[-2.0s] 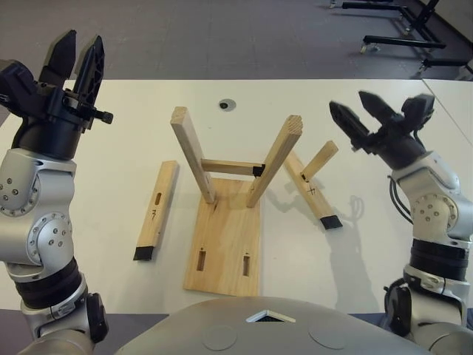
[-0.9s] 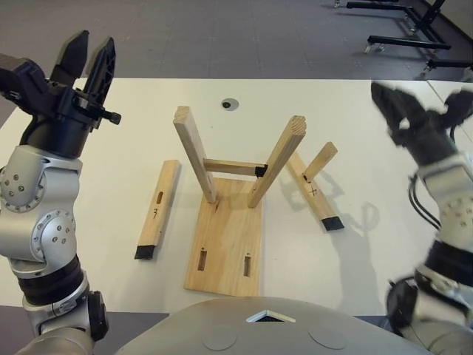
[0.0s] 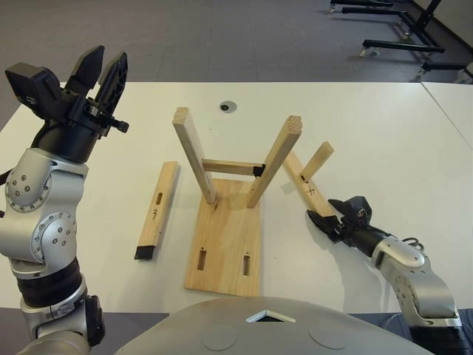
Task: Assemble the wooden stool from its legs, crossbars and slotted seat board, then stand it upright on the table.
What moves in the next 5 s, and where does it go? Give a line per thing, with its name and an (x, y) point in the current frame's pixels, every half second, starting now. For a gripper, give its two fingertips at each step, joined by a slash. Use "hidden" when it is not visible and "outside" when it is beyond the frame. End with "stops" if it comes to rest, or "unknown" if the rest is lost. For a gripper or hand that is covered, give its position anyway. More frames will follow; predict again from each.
wooden leg with attached crossbar: (310, 181) (304, 188) (290, 196) (278, 203) stops
left gripper: (102, 46)/(125, 52) (109, 44)/(130, 51) (109, 29)/(128, 33) (108, 16)/(125, 18) (85, 41)/(103, 42) (81, 58)/(101, 59) (85, 63)/(105, 65) (92, 59)/(111, 60) (103, 44)/(121, 46) (94, 38)/(113, 40) (85, 53)/(104, 54)
right gripper: (307, 211)/(328, 200) (312, 222)/(330, 214) (308, 119)/(321, 117) (307, 29)/(315, 31) (316, 158)/(319, 152) (314, 229)/(320, 215) (310, 249)/(318, 231) (296, 177)/(310, 162) (318, 71)/(346, 63) (344, 81)/(374, 81) (307, 174)/(327, 169)

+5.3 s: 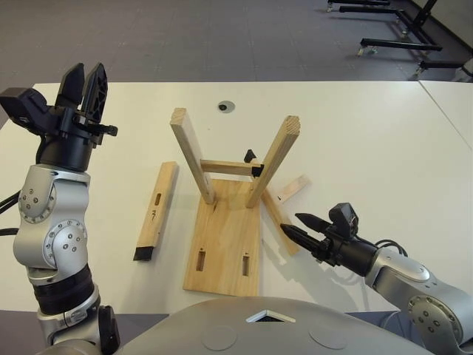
wooden leg with attached crossbar: (276, 203) (283, 191) (300, 167) (303, 162) (304, 162) (305, 162) (309, 167) (308, 171) (305, 172) (291, 176) (285, 182)
left gripper: (81, 63)/(101, 63) (85, 62)/(104, 63) (83, 58)/(103, 59) (80, 57)/(100, 57) (73, 56)/(93, 55) (77, 51)/(97, 51) (73, 50)/(93, 50) (64, 50)/(84, 50) (62, 50)/(81, 49) (65, 49)/(84, 49) (59, 49)/(79, 48)
right gripper: (280, 225)/(295, 214) (288, 214)/(301, 205) (315, 187)/(321, 175) (318, 179)/(320, 161) (318, 178)/(323, 154) (324, 151)/(353, 120) (323, 167)/(351, 134) (317, 171)/(339, 137) (310, 172)/(328, 138) (291, 177)/(304, 142) (284, 184)/(307, 153)

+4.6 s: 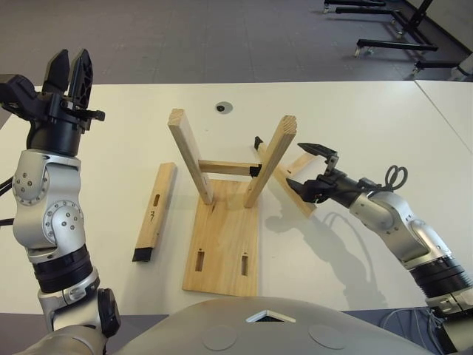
wooden leg with attached crossbar: (287, 177) (285, 184) (284, 183) (283, 183) (298, 166) (303, 161) (308, 168) (320, 168) (304, 164) (269, 160) (270, 160)
left gripper: (66, 49)/(85, 49) (57, 49)/(77, 48) (53, 62)/(74, 61) (60, 58)/(80, 57) (62, 52)/(82, 52) (62, 51)/(82, 51) (59, 53)/(79, 53) (56, 55)/(76, 54) (57, 50)/(77, 49) (67, 39)/(87, 39) (80, 38)/(99, 39)
right gripper: (286, 178)/(297, 143) (284, 186)/(310, 156) (287, 217)/(311, 188) (289, 218)/(306, 201) (313, 196)/(322, 184) (327, 189)/(332, 171) (341, 195)/(346, 165) (361, 182)/(370, 152) (361, 150)/(384, 122) (315, 100)/(358, 75) (271, 77)/(317, 57)

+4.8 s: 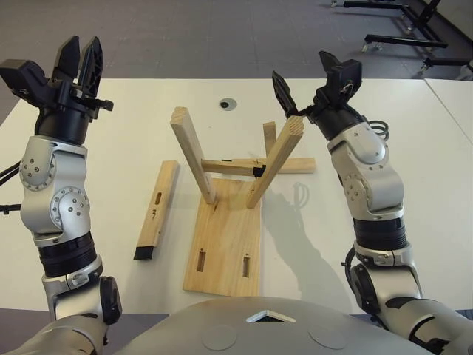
wooden leg with attached crossbar: (270, 160) (270, 160) (270, 160) (271, 161) (270, 161) (270, 161) (270, 161) (266, 162) (264, 162) (263, 165) (262, 171)
left gripper: (77, 35)/(96, 36) (85, 43)/(104, 44) (116, 92)/(131, 95) (138, 111)/(152, 116) (138, 110)/(152, 114) (141, 110)/(155, 115) (143, 111)/(157, 115) (144, 114)/(157, 118) (139, 115)/(153, 119) stops
right gripper: (273, 71)/(320, 52) (268, 86)/(312, 65) (266, 97)/(308, 75) (272, 104)/(313, 83) (274, 99)/(317, 80) (262, 82)/(305, 68) (250, 66)/(293, 56) (254, 70)/(292, 67) (308, 92)/(345, 79) (289, 128)/(310, 103) (278, 161)/(291, 131)

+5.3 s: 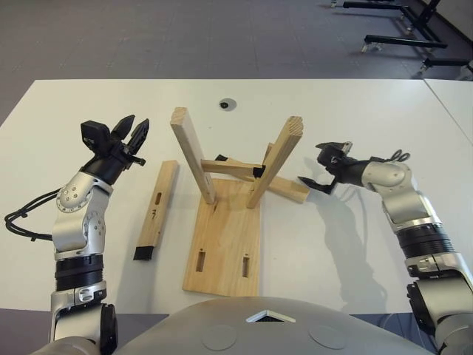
wooden leg with attached crossbar: (263, 175) (262, 175) (263, 175) (263, 150) (282, 51) (257, 3) (238, 3) (227, 28) (203, 68) (178, 108) (163, 129)
left gripper: (135, 115)/(148, 118) (133, 114)/(147, 118) (136, 109)/(150, 113) (124, 103)/(140, 106) (111, 56)/(129, 60) (137, 26)/(147, 24) (155, 10)/(147, 6) (157, 14)/(138, 9) (166, 31)/(140, 25) (175, 48)/(143, 40) (202, 97)/(184, 89)
right gripper: (298, 177)/(316, 146) (290, 200)/(303, 170) (284, 198)/(291, 180) (279, 180)/(292, 167) (280, 71)/(299, 69) (245, 14)/(268, 15) (228, 23)/(257, 4) (230, 40)/(252, 7) (224, 55)/(231, 20) (219, 70)/(210, 32) (206, 77)/(186, 41)

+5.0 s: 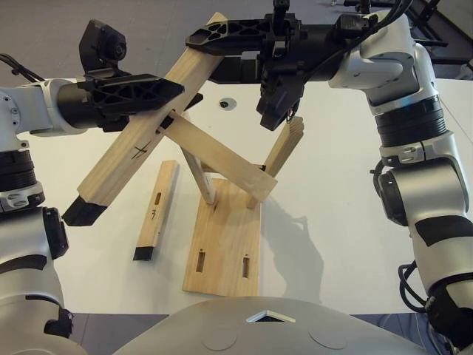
wooden leg with attached crossbar: (163, 129) (159, 135) (163, 140) (165, 130) (164, 116) (147, 106) (143, 114) (180, 138) (218, 163) (215, 164) (214, 167)
left gripper: (202, 97)/(184, 89) (199, 102)/(172, 92) (194, 106)/(180, 101) (193, 102)/(178, 98) (187, 89)/(170, 88) (159, 71)/(147, 84) (143, 77)/(138, 108) (182, 108)/(181, 138) (222, 139)/(224, 167) (219, 142)/(220, 168) (220, 148)/(220, 174)
right gripper: (206, 77)/(186, 41) (201, 81)/(180, 49) (194, 83)/(171, 55) (182, 45)/(170, 25) (191, 10)/(188, 0) (282, 6)/(311, 0) (340, 22)/(406, 0) (280, 68)/(312, 0) (220, 114)/(218, 0) (217, 117)/(208, 1) (209, 124)/(195, 8)

